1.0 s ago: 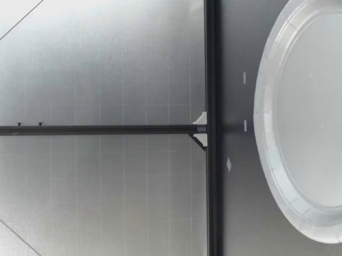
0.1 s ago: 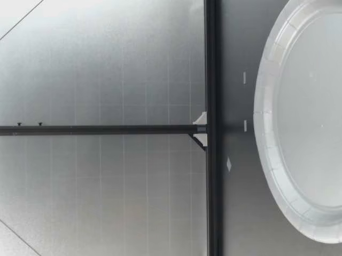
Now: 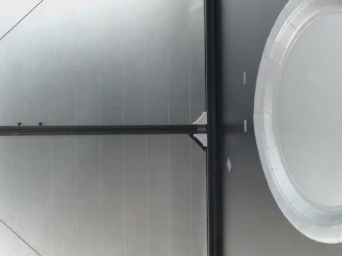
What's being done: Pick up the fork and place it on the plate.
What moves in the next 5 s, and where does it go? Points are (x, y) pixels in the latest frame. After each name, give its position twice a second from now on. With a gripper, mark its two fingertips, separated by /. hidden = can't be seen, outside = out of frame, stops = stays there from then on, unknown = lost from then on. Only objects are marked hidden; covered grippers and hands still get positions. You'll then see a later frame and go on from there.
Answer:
clear plastic fork: hidden hidden hidden hidden hidden hidden (244, 236) (164, 219) (31, 189) (6, 194) (8, 199)
right gripper: outside outside outside outside outside outside outside outside (18, 217)/(26, 214) (21, 204)/(35, 196) (27, 196)/(39, 187)

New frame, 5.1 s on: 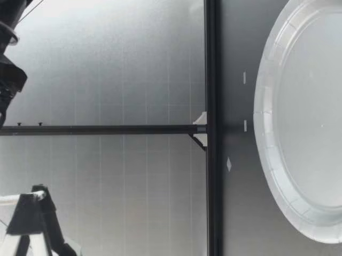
clear plastic fork: (9, 199) (9, 199) (32, 204) (132, 227) (246, 245) (285, 240) (324, 236) stops
left gripper: outside outside outside (35, 137)/(54, 134) (73, 112)/(89, 111) (84, 109)/(99, 107) (94, 106)/(109, 104) (95, 107)/(111, 105) (96, 107)/(113, 105) (105, 107)/(121, 105) (114, 107)/(129, 106)
right gripper: (28, 195)/(40, 186) (35, 191)/(43, 186) (73, 211)/(80, 206) (128, 241)/(135, 234) outside outside outside outside outside outside outside

